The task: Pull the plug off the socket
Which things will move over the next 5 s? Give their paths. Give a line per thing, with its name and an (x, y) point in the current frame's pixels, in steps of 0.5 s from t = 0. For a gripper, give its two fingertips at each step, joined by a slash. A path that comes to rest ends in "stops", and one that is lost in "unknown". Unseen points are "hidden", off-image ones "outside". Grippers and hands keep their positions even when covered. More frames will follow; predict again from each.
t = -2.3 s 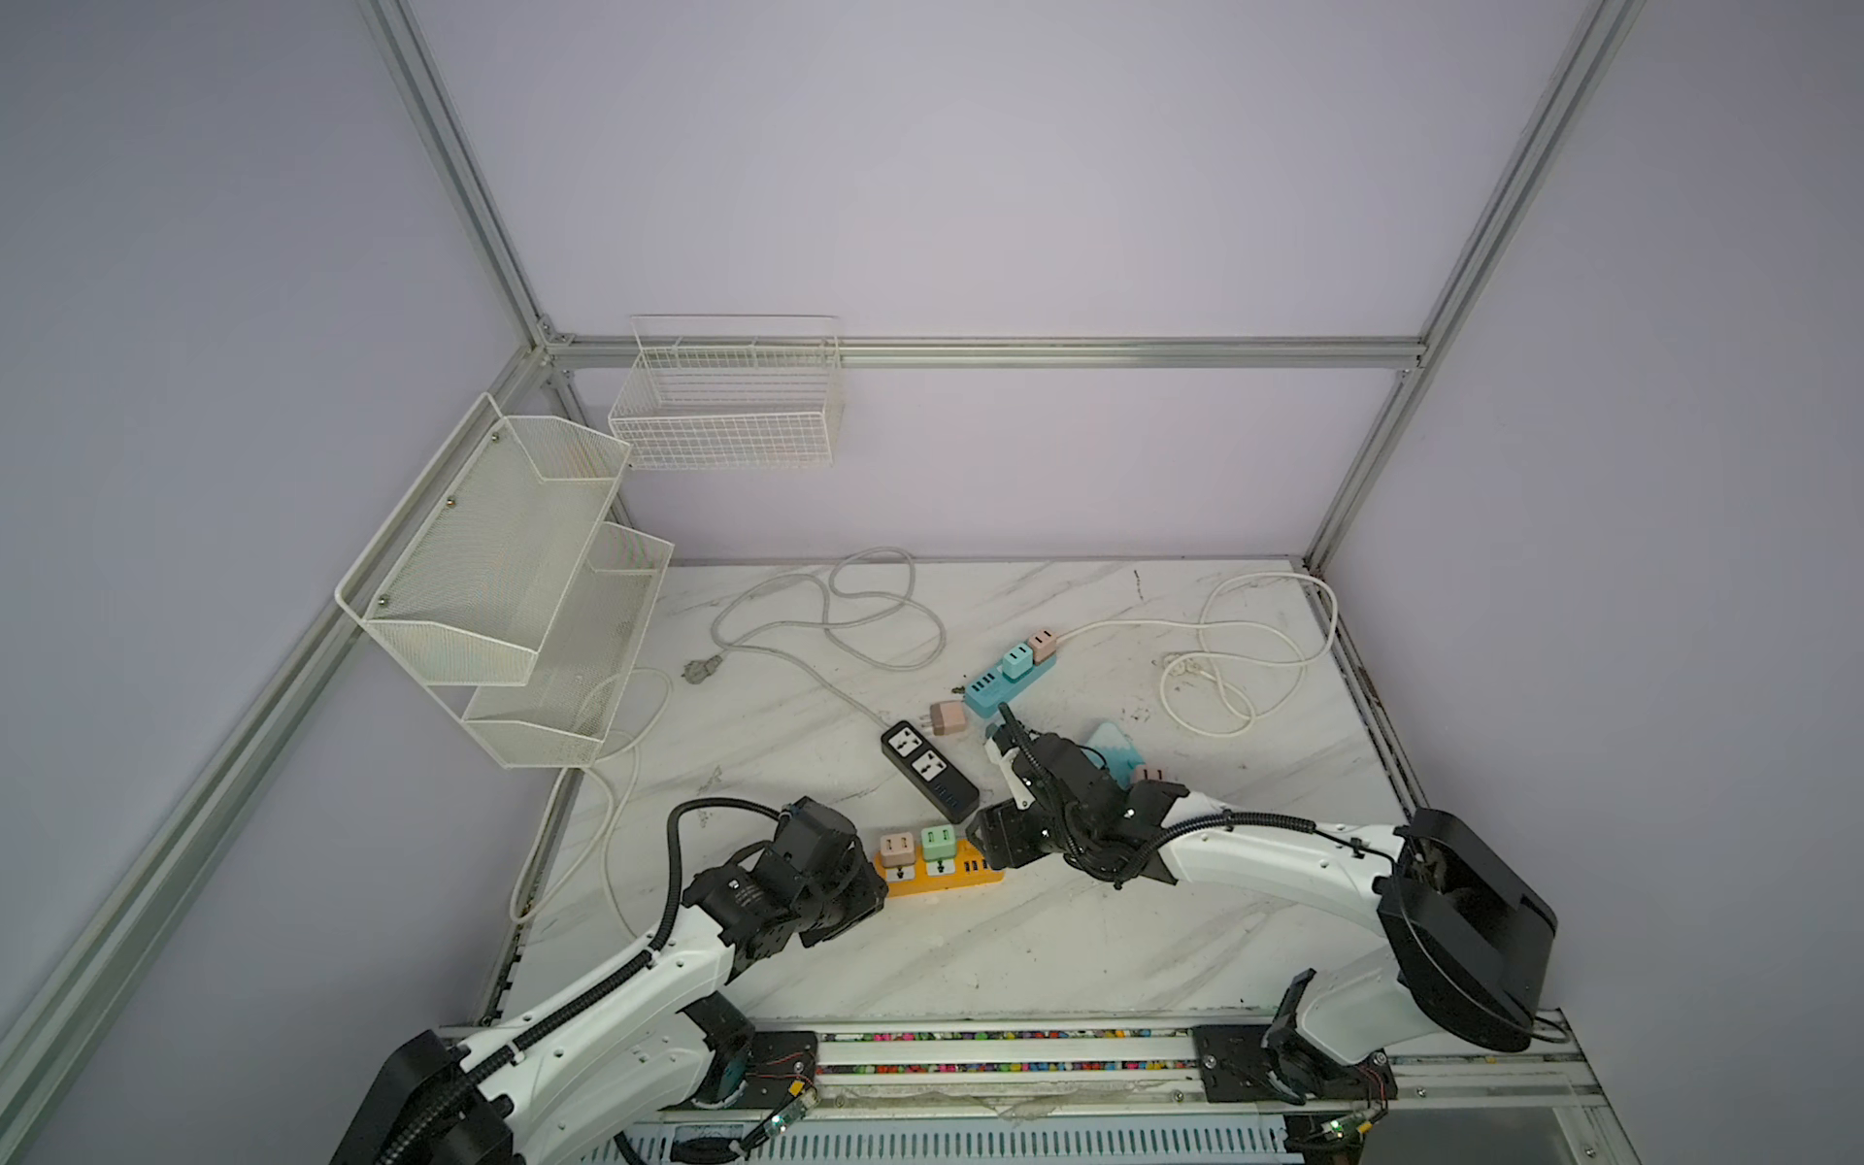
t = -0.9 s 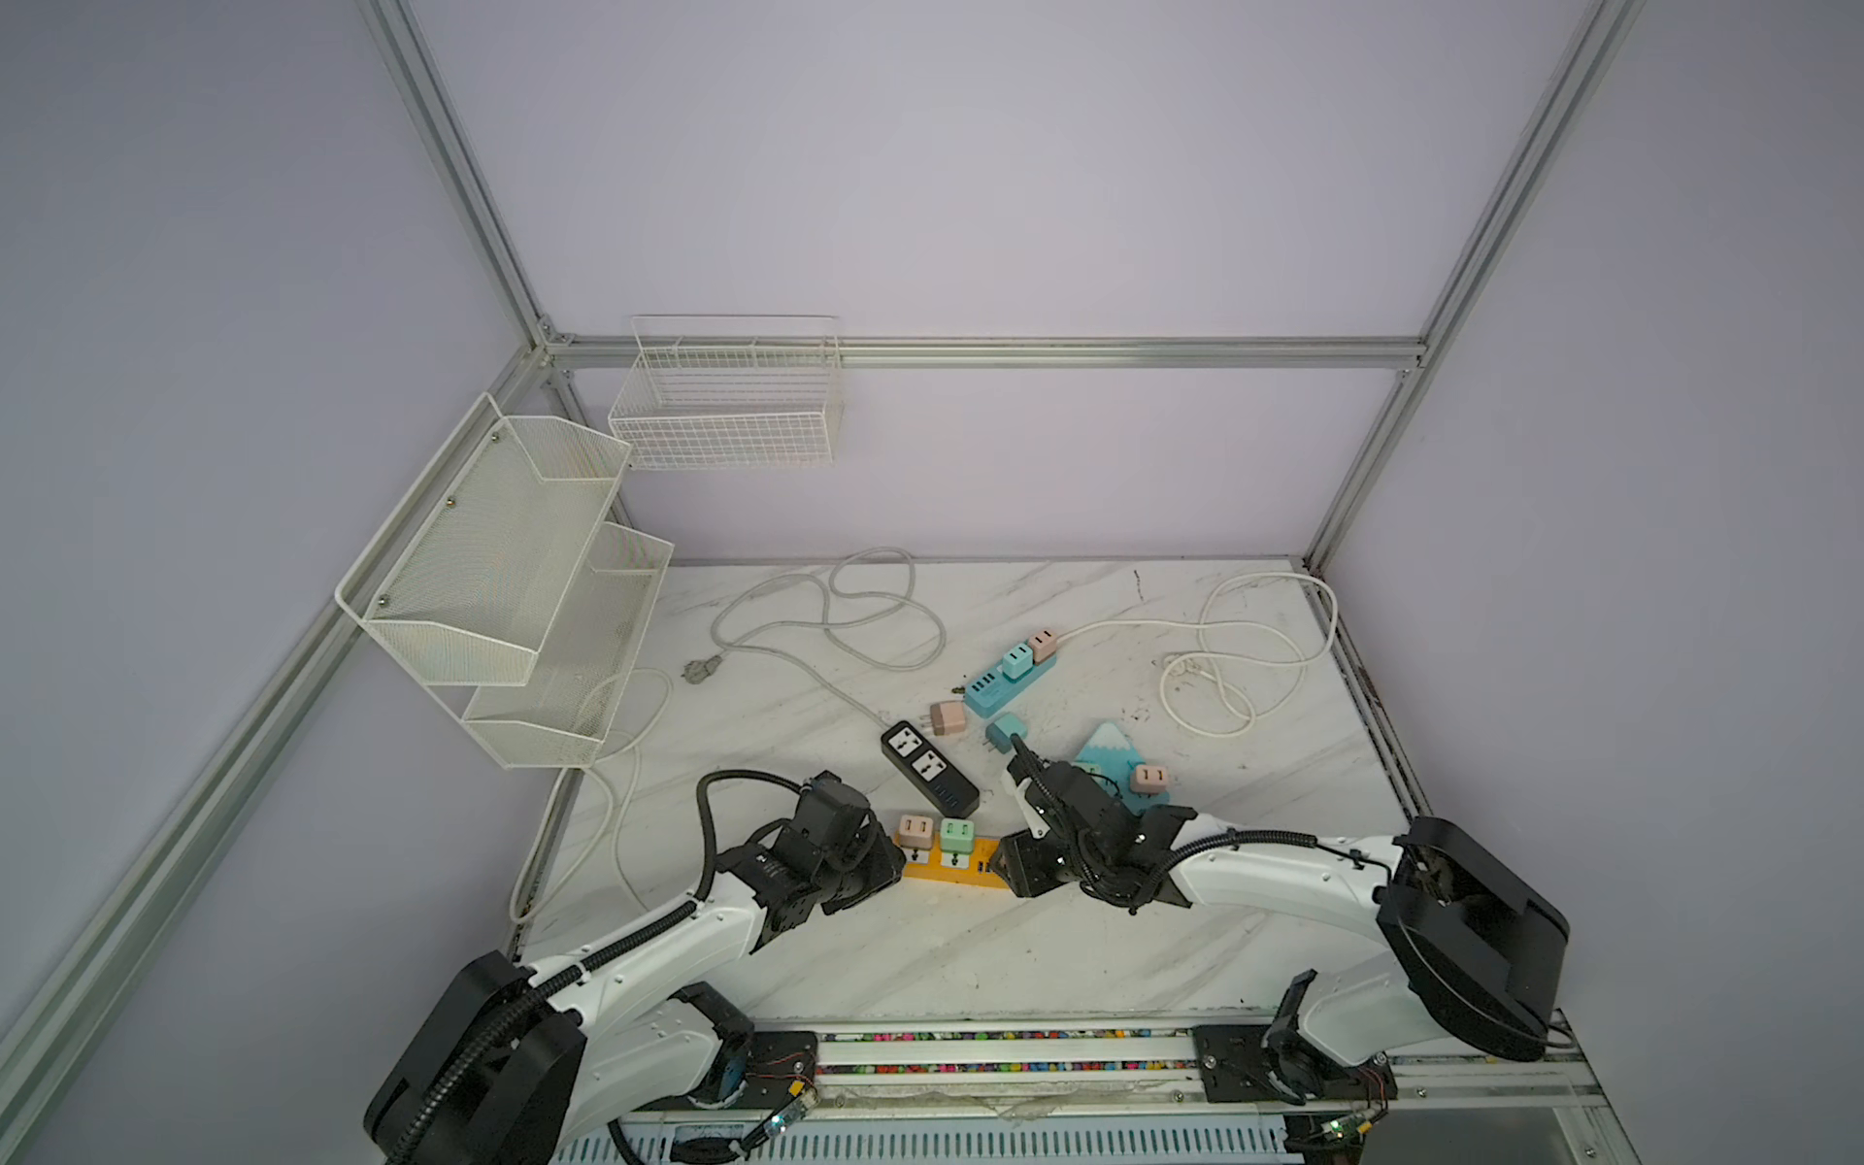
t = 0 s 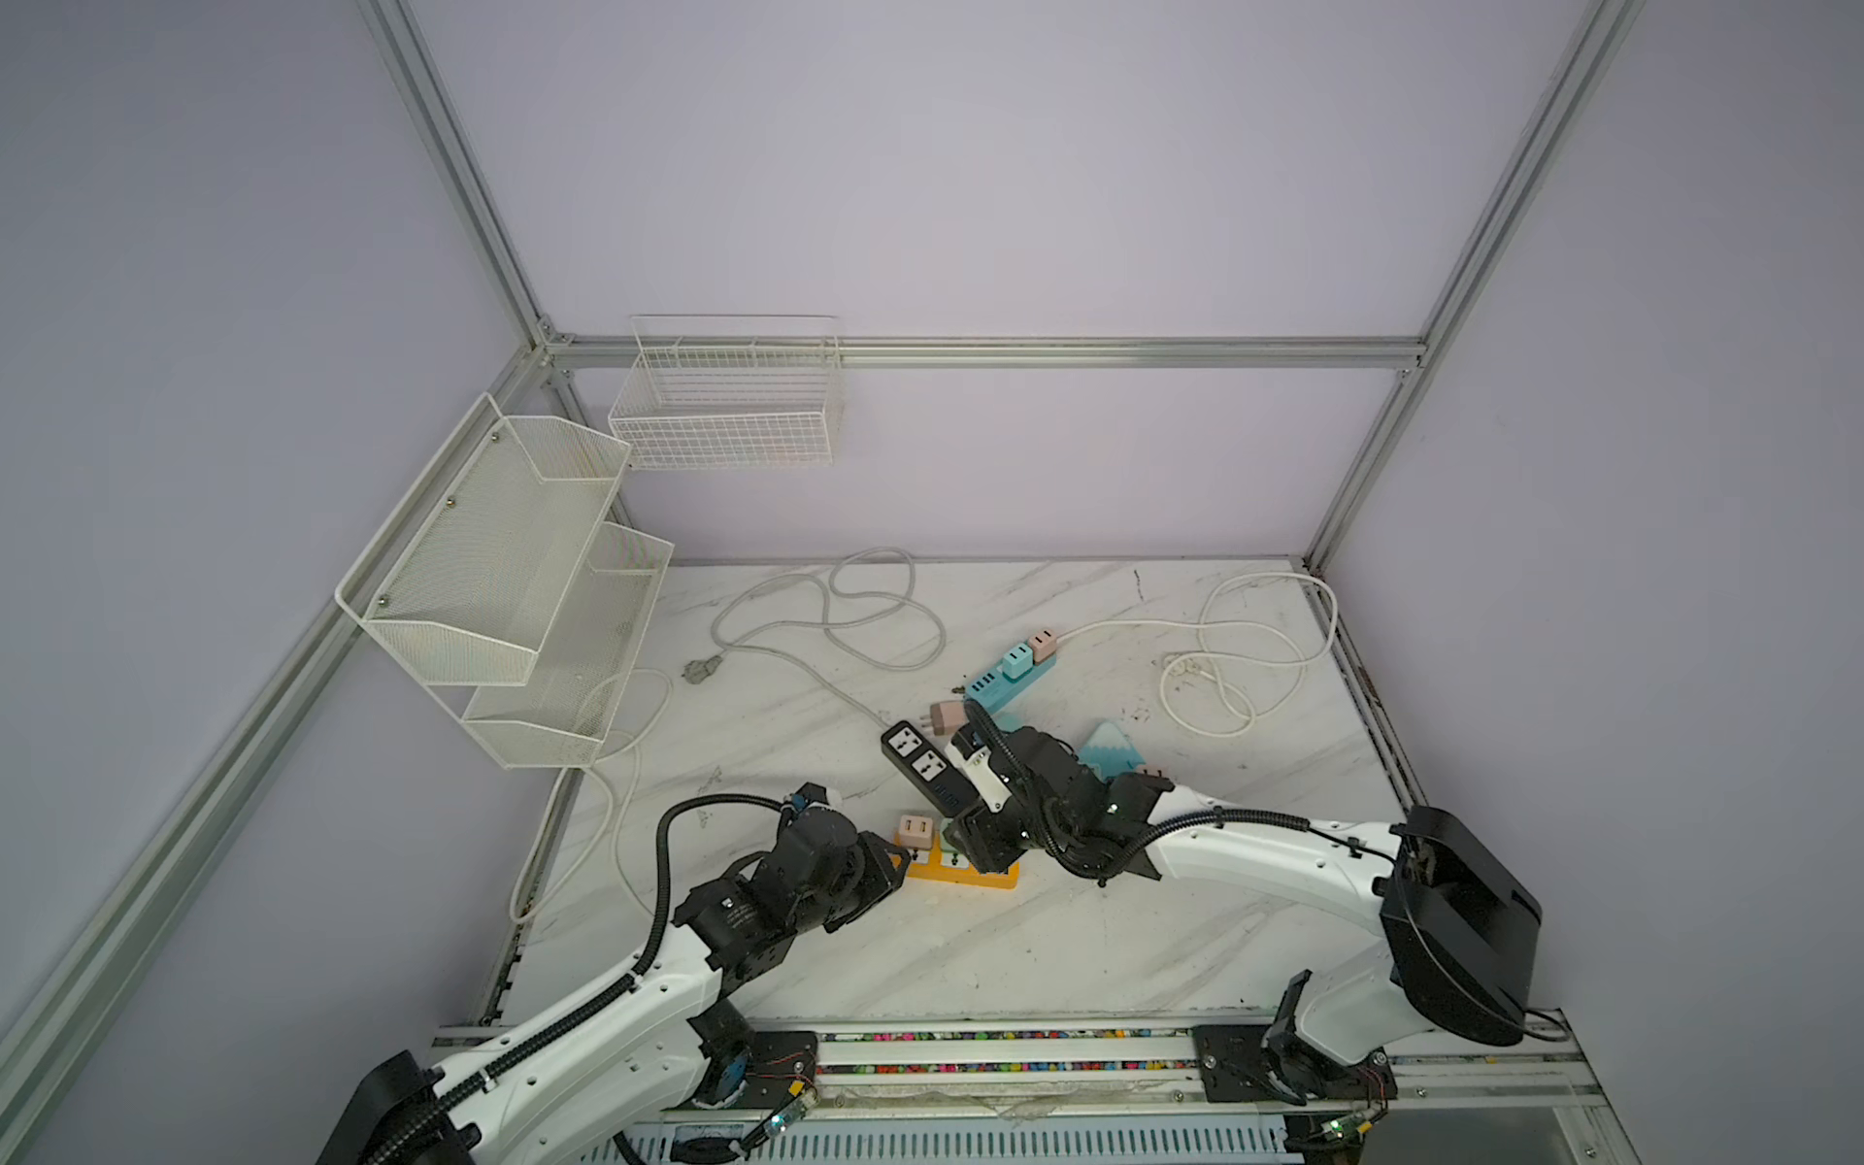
robot's right gripper: (945, 838)/(978, 812) (944, 847)/(975, 819) (940, 864)/(964, 842) stops

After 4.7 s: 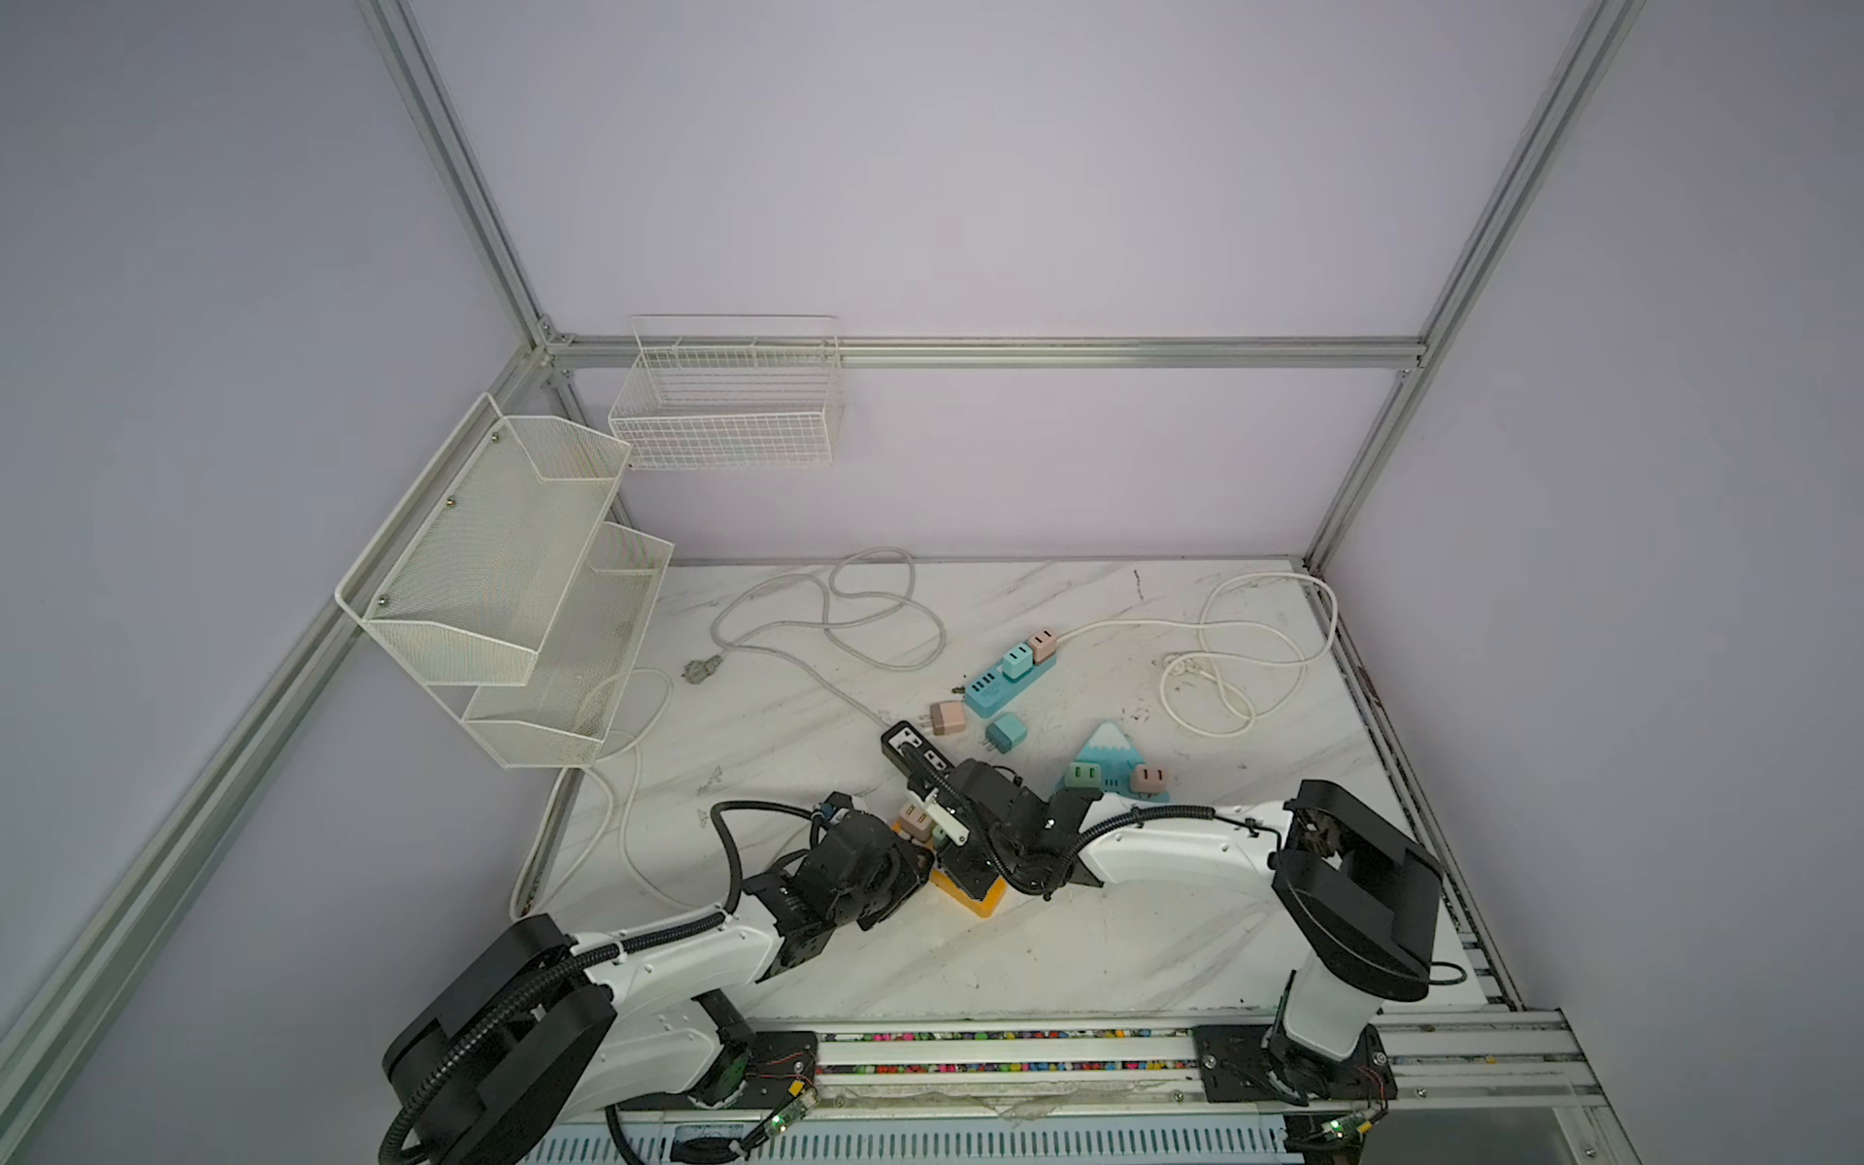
robot's left gripper: (913, 879)/(926, 867) (913, 879)/(926, 867) (912, 875)/(927, 862) (884, 882)/(904, 869) (862, 868)/(886, 854) (854, 868)/(882, 852) (852, 869)/(881, 852) (852, 868)/(880, 852) (849, 865)/(878, 848) (850, 858)/(879, 841) (867, 845)/(893, 827)
robot's right gripper: (939, 861)/(953, 843) (931, 857)/(945, 839) (942, 836)/(957, 820) (996, 815)/(1014, 810) (986, 813)/(1002, 812) (984, 828)/(1000, 829) (984, 828)/(1000, 828) (982, 824)/(1014, 825) (996, 824)/(1041, 823) (949, 814)/(997, 798) (921, 841)/(961, 812)

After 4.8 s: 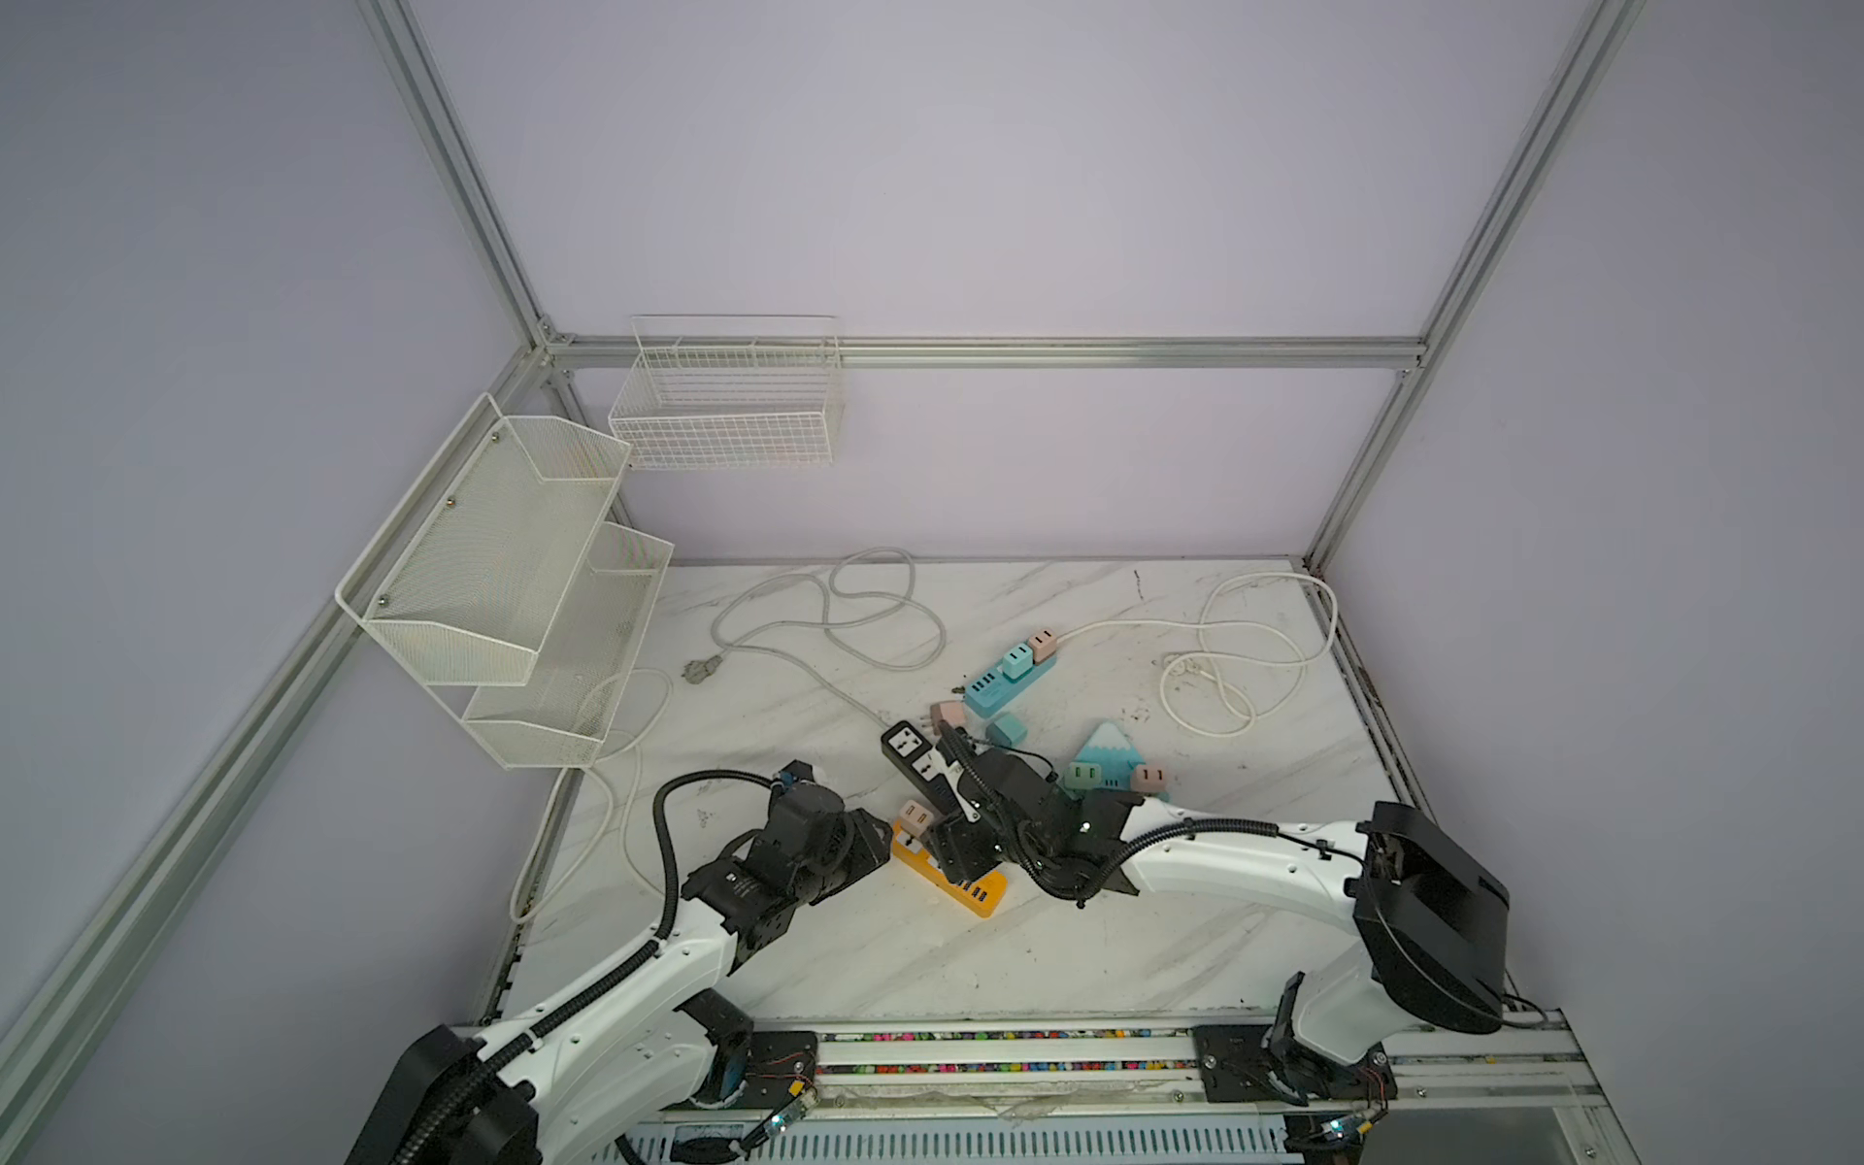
pink plug: (914, 818) (914, 818) (914, 818) (914, 818) (914, 818) hidden hidden hidden hidden hidden (947, 778)
robot's right gripper: (924, 839)/(969, 811) (915, 841)/(952, 813) (911, 838)/(943, 812) stops

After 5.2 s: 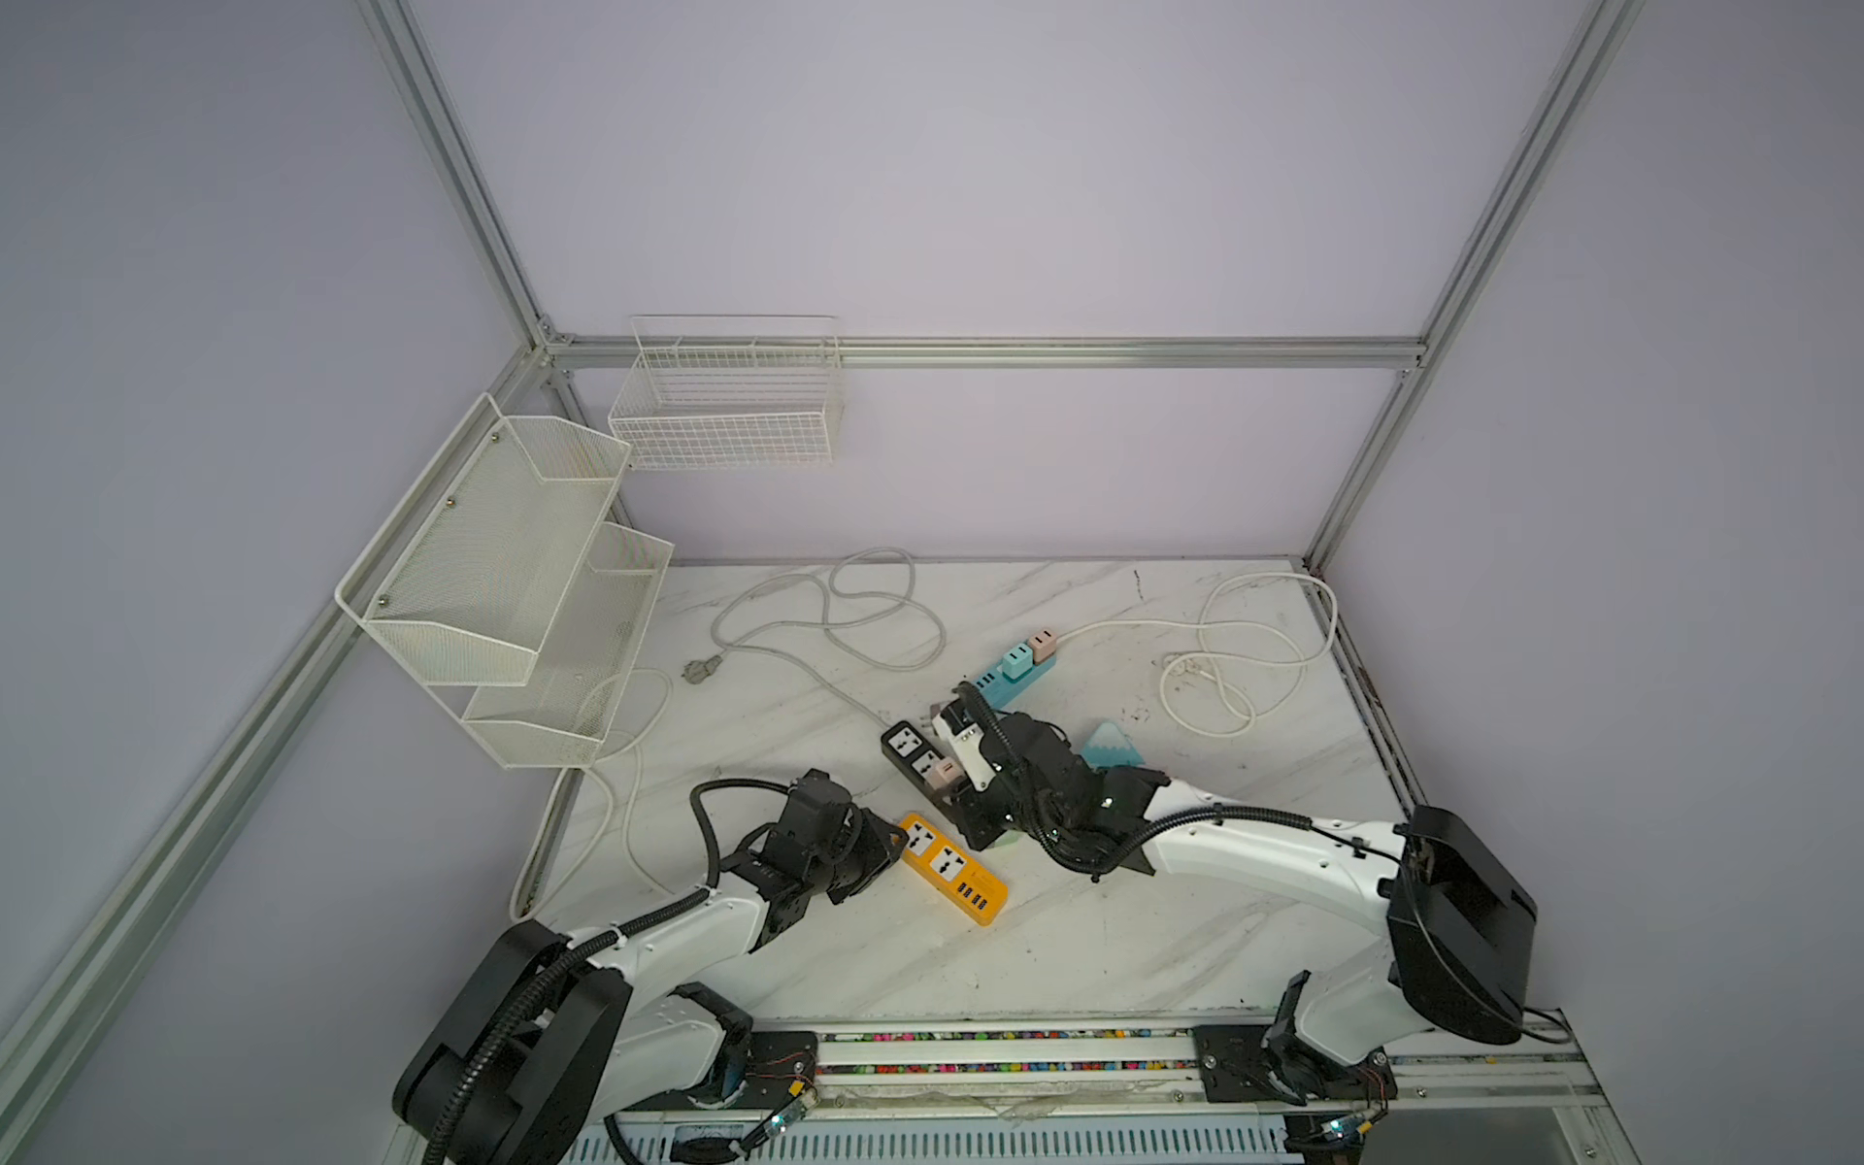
pink plug: (947, 778) (1031, 772) (1048, 839) (1050, 855) stops
robot's left gripper: (892, 854)/(906, 841) (901, 863)/(921, 849) (912, 859)/(935, 847) (917, 854)/(941, 843) (918, 852)/(942, 841) (916, 850)/(941, 839) (925, 816)/(951, 807) (959, 788)/(985, 782) (1026, 773)/(1045, 771) (1055, 762)/(1069, 761) (1078, 772)/(1089, 772)
robot's right gripper: (934, 799)/(951, 787) (1015, 789)/(1032, 786) (1034, 854)/(1050, 854) (1036, 875)/(1052, 876) (1038, 879)/(1054, 880) (1034, 875)/(1066, 878) (1035, 858)/(1084, 864) (1048, 807)/(1107, 820) (1112, 751)/(1171, 782) (1109, 772)/(1169, 803) (1109, 750)/(1166, 782)

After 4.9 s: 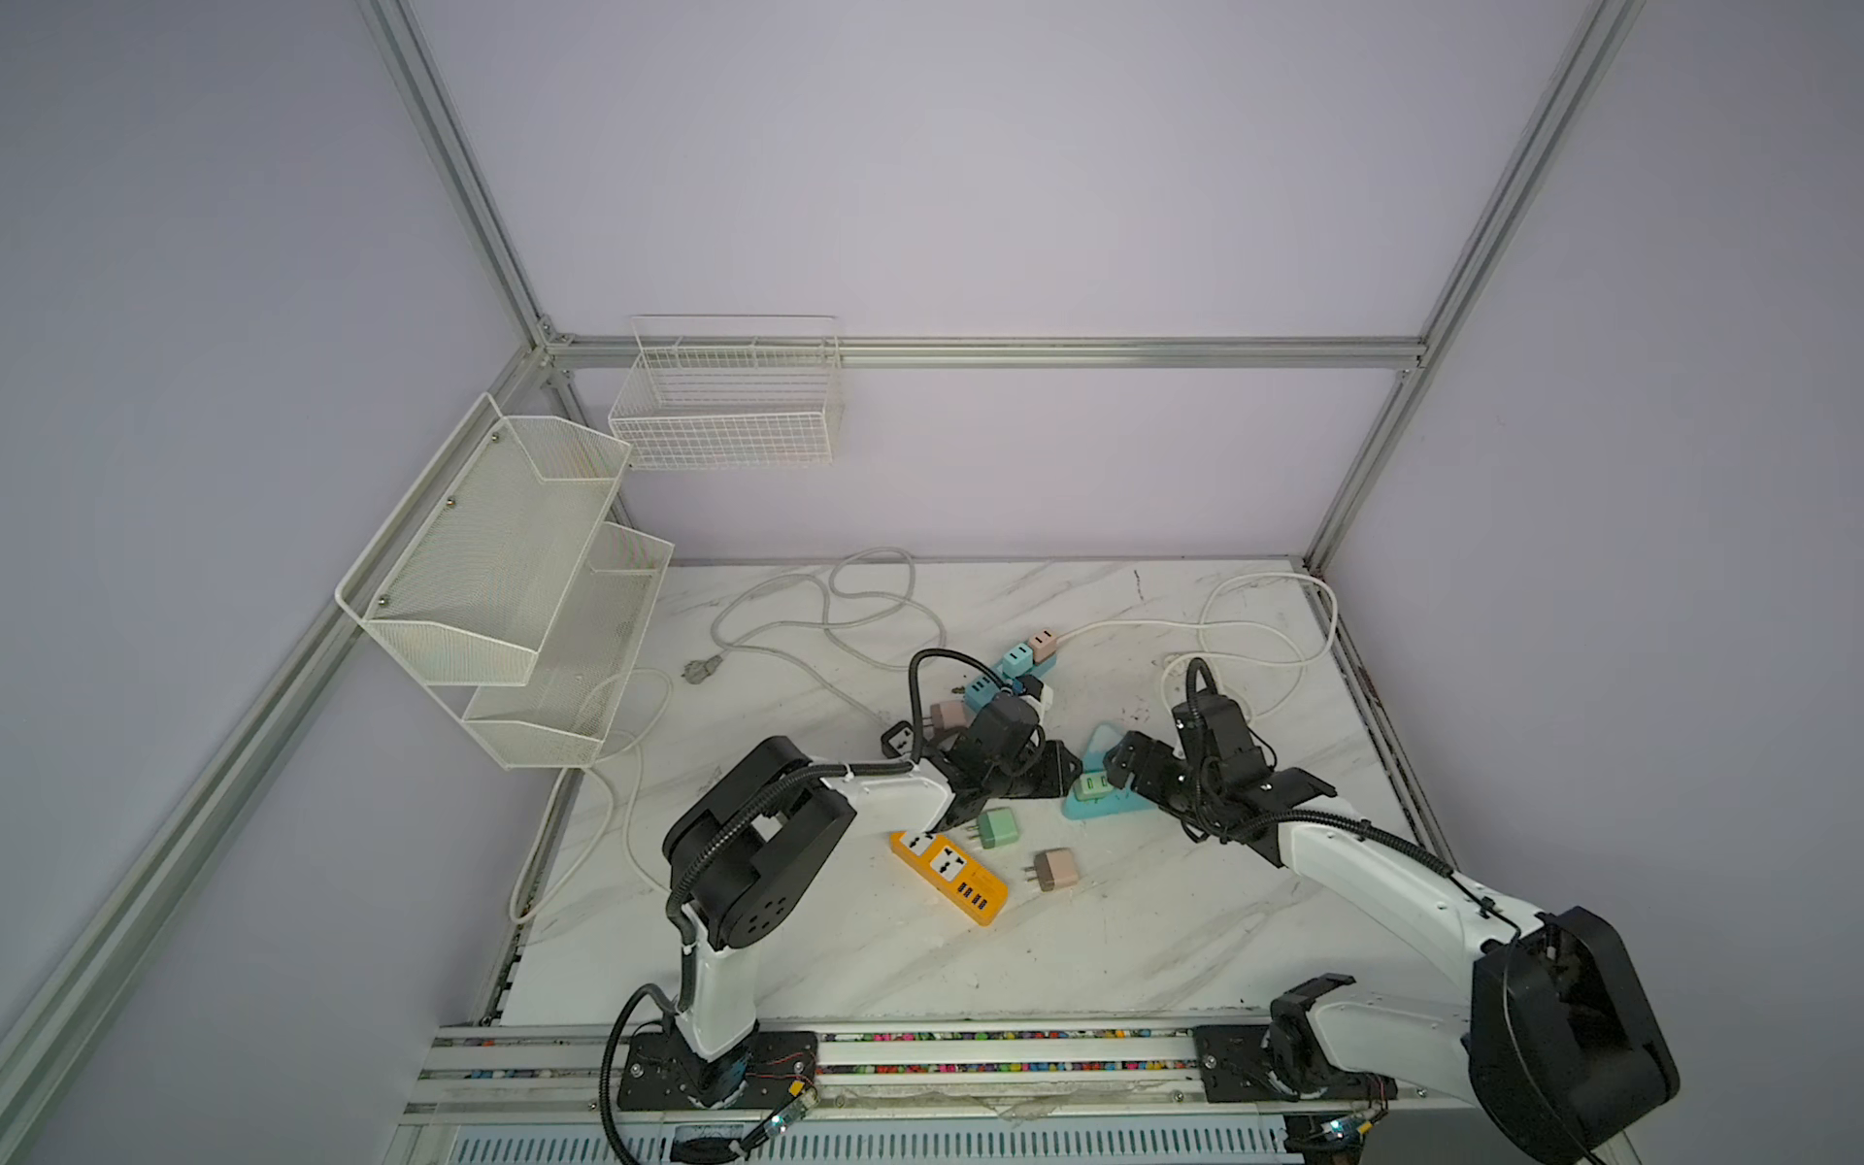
green plug: (1092, 786) (1130, 824) (1136, 824) (1136, 824) hidden hidden hidden hidden hidden hidden hidden
robot's left gripper: (1073, 768)/(1084, 768) (1115, 806)/(1125, 806) (1082, 763)/(1107, 762) (1052, 785)/(1089, 781) (1055, 796)/(1086, 793) (1069, 790)/(1089, 787) stops
robot's right gripper: (1108, 757)/(1166, 789) (1094, 721)/(1150, 748) (1111, 715)/(1172, 739) (1125, 782)/(1187, 805) (1117, 818)/(1162, 834) (1115, 816)/(1146, 827) stops

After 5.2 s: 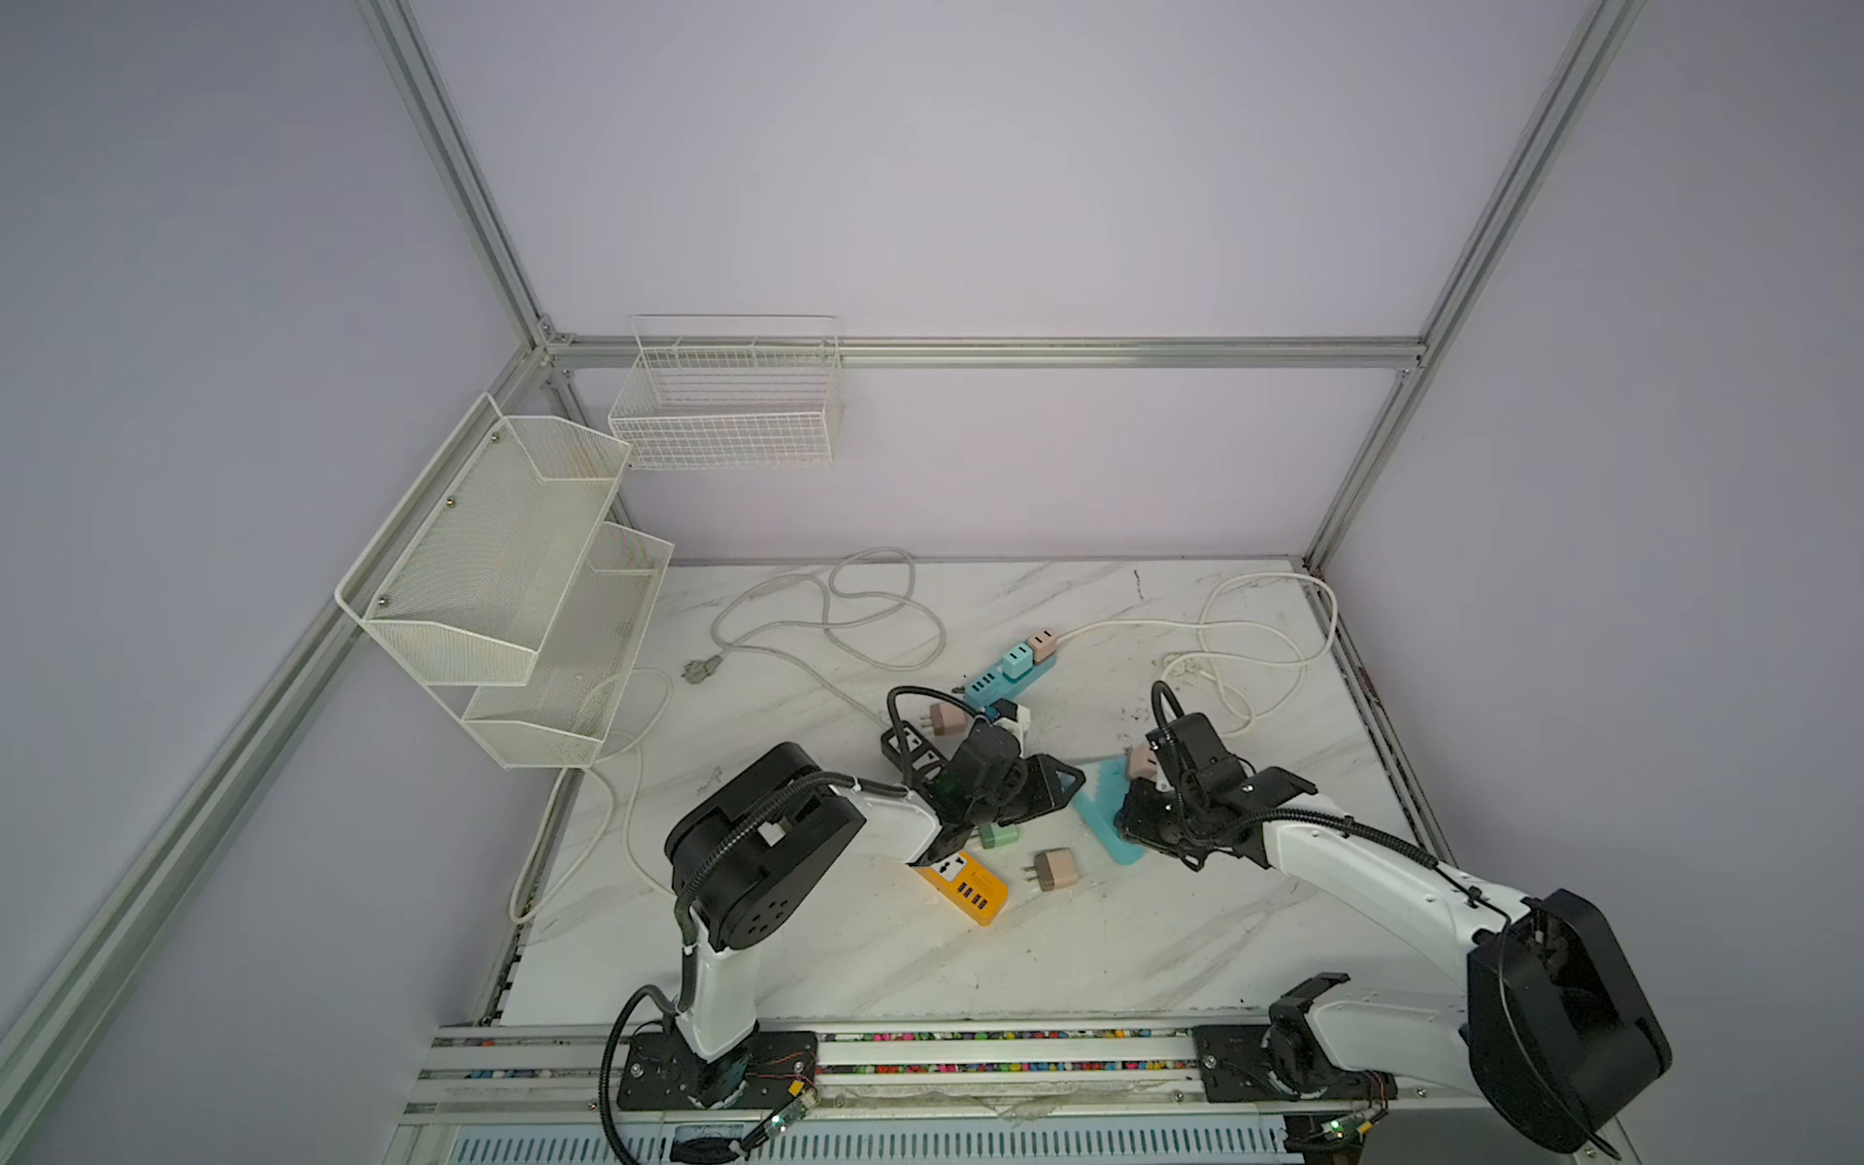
robot's left gripper: (1064, 785)/(1079, 779) (1062, 784)/(1077, 779) (1060, 782)/(1075, 776) (1058, 782)/(1073, 776) (1059, 782)/(1074, 777) (1055, 783)/(1069, 777) (1055, 782)/(1069, 776) (1052, 782)/(1070, 776) (1040, 787)/(1064, 780) (1032, 790)/(1063, 782) (1026, 793)/(1061, 785)
robot's right gripper: (1119, 819)/(1139, 827) (1120, 817)/(1139, 825) (1117, 814)/(1137, 821) (1112, 816)/(1133, 822) (1110, 818)/(1131, 823) (1112, 790)/(1132, 796) (1104, 780)/(1124, 785) (1101, 842)/(1119, 847) (1094, 876)/(1111, 881) (1090, 879)/(1110, 885) (1096, 862)/(1131, 874)

